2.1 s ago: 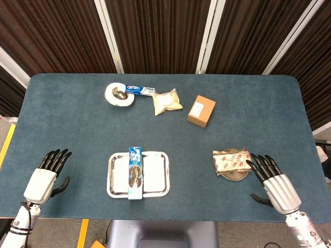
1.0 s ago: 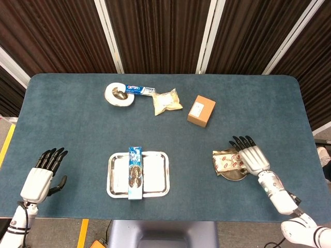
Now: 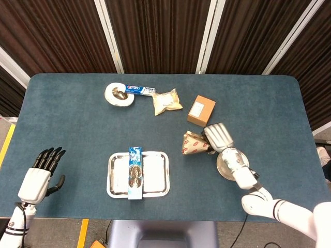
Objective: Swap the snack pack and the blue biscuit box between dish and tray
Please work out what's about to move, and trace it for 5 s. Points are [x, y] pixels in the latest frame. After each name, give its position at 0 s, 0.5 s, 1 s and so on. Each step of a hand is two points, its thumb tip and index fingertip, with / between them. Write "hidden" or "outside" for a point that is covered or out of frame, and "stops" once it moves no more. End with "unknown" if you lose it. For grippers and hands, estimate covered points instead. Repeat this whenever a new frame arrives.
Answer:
red-patterned snack pack: [198, 144] [184, 146] stops
blue biscuit box: [136, 173] [136, 173] [136, 173] [136, 173] [136, 173] [136, 173] [137, 173] [134, 175] [142, 175] [177, 178] [206, 184]
left robot hand: [64, 176]/[65, 150] [64, 177]/[66, 151] [93, 179]/[102, 157] [140, 186]/[159, 172] [136, 182]/[154, 168] [131, 180]/[148, 168] [135, 183]/[154, 172] [134, 184]/[151, 175] [143, 183]/[158, 174] [179, 185]/[193, 176] [207, 191]/[224, 182]
right robot hand: [208, 152]/[202, 134] [195, 152]/[185, 125] [249, 179]/[245, 144] [265, 196]/[263, 158] [261, 199]/[257, 162] [259, 202]/[253, 164] [258, 202]/[251, 165] [257, 203]/[250, 166] [257, 203]/[249, 166] [258, 200]/[251, 162] [261, 196]/[255, 158]

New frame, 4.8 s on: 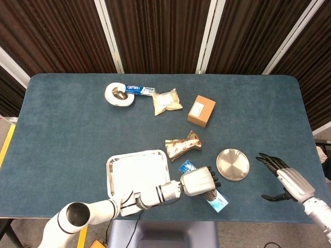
red-patterned snack pack: [184, 146] [184, 146] [184, 146] [184, 146] [183, 145] [183, 143] [167, 160] [148, 170] [141, 174] stops
blue biscuit box: [204, 186] [210, 180] stops
left robot hand: [206, 192]/[220, 184] [209, 189]/[230, 178] [188, 172]/[207, 153] [174, 161]/[189, 135] [173, 159]/[185, 134] [174, 153]/[178, 138] [158, 169]/[161, 157] [139, 175]/[143, 155] [128, 177]/[132, 150] [86, 165]/[81, 135] [87, 162]/[82, 132]
right robot hand: [261, 196]/[255, 158] [261, 196]/[254, 158] [258, 199]/[251, 161] [257, 200]/[249, 163] [258, 200]/[251, 162] [258, 200]/[251, 163] [256, 201]/[249, 164] [254, 203]/[246, 166] [250, 204]/[241, 167] [233, 192]/[206, 172] [222, 190]/[206, 182]

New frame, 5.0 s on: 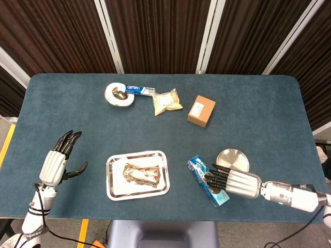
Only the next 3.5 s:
blue biscuit box: [208, 181] [208, 181] [207, 178] [214, 164] [237, 165] [238, 167] stops
left robot hand: [87, 162]/[82, 132] [87, 161]/[81, 132] [86, 162]/[81, 133] [82, 161]/[77, 132] [82, 162]/[79, 134] [81, 162]/[78, 134] [73, 168]/[68, 139] [59, 179]/[56, 151]
right robot hand: [222, 190]/[206, 182] [217, 188]/[200, 183] [213, 187]/[196, 183] [218, 177]/[202, 170] [237, 177]/[223, 166] [234, 176]/[219, 161] [233, 175]/[219, 156] [267, 190]/[266, 157]

